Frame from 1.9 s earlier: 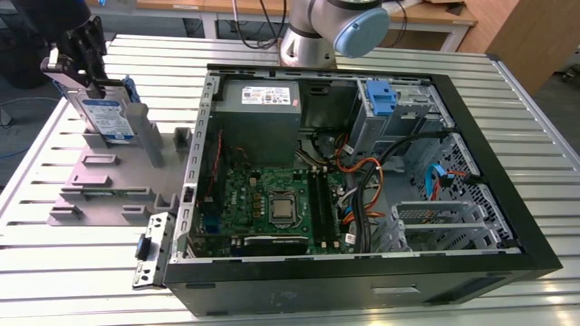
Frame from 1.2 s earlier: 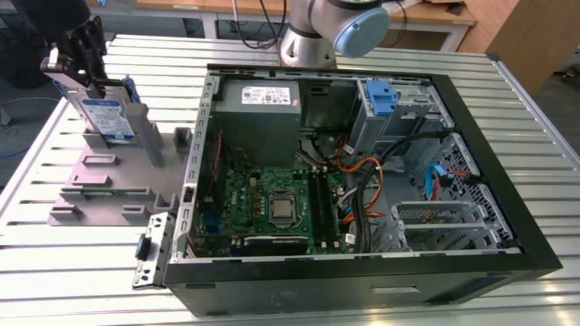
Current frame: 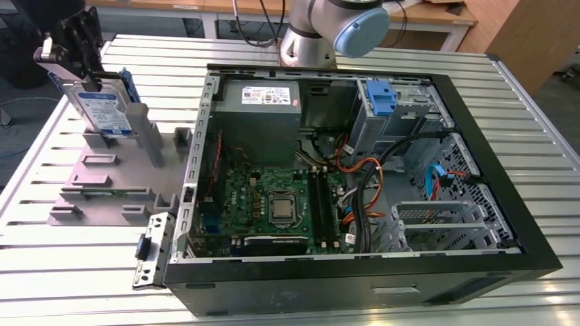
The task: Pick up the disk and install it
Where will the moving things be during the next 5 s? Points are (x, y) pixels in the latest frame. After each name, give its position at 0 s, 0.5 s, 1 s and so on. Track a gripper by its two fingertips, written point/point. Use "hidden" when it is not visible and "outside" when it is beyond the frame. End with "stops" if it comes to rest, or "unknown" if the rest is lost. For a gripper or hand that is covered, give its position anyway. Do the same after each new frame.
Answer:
hard disk in blue caddy: (103, 106) (103, 106) (103, 106) (102, 105) (101, 102) (99, 99) (98, 96) (97, 95) (97, 94) (96, 92) (93, 90)
black robot gripper: (92, 90)/(95, 81) (92, 90)/(95, 81) (91, 89)/(95, 81) (91, 88)/(94, 80) (89, 85)/(93, 77) (87, 81)/(91, 73) (85, 78)/(89, 70) (84, 77)/(88, 69) (84, 76)/(88, 68) (83, 74)/(87, 66) (81, 70)/(84, 62)

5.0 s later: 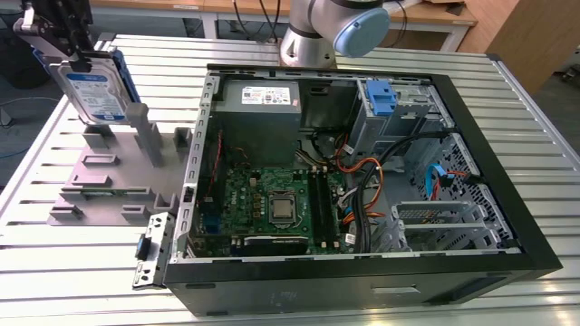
hard disk in blue caddy: (93, 90) (91, 85) (88, 80) (86, 76) (84, 73) (84, 73) (83, 72) (82, 69) (79, 64) stops
black robot gripper: (81, 70)/(84, 62) (78, 64)/(81, 56) (75, 59)/(78, 51) (72, 54)/(76, 46) (70, 51)/(74, 43) (70, 51)/(74, 43) (69, 49)/(73, 41) (66, 45)/(71, 37) (63, 39)/(68, 31) stops

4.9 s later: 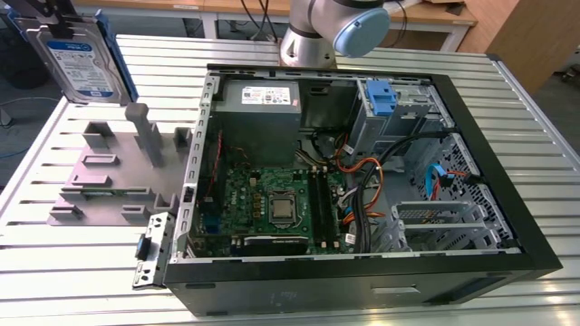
hard disk in blue caddy: (78, 62) (76, 59) (75, 56) (73, 53) (72, 52) (72, 51) (71, 50) (70, 48) stops
black robot gripper: (62, 36)/(66, 28) (60, 33)/(64, 25) (58, 30)/(62, 22) (56, 27)/(61, 19) (55, 25)/(60, 17) (54, 24)/(59, 15) (53, 22)/(58, 14) (52, 20)/(58, 12) (51, 18)/(56, 10) stops

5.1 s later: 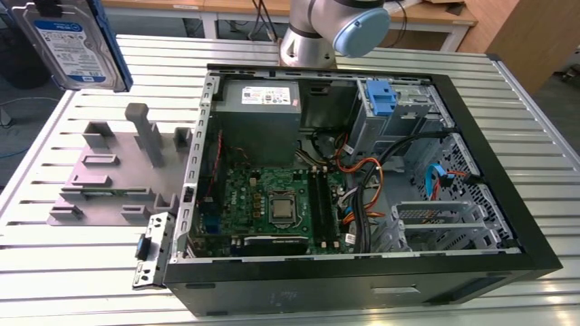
hard disk in blue caddy: (68, 44) (66, 41) (65, 38) (63, 36) (63, 36) (63, 35) (62, 33) (61, 32) (61, 32) (59, 29) (57, 24)
black robot gripper: (49, 14)/(54, 6) (48, 11)/(53, 4) (46, 8)/(52, 2) (44, 5)/(50, 0) (44, 5)/(50, 0) (44, 4)/(49, 0) (43, 2)/(48, 0) (43, 1)/(48, 0) outside outside outside

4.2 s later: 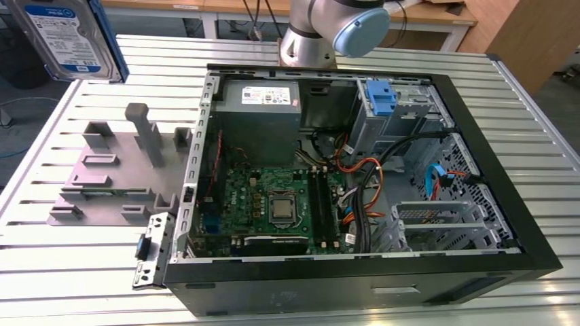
hard disk in blue caddy: (61, 32) (58, 27) (56, 23) (54, 18) (52, 14) (50, 12) (49, 9) (47, 6) (46, 5) (45, 3) (43, 1)

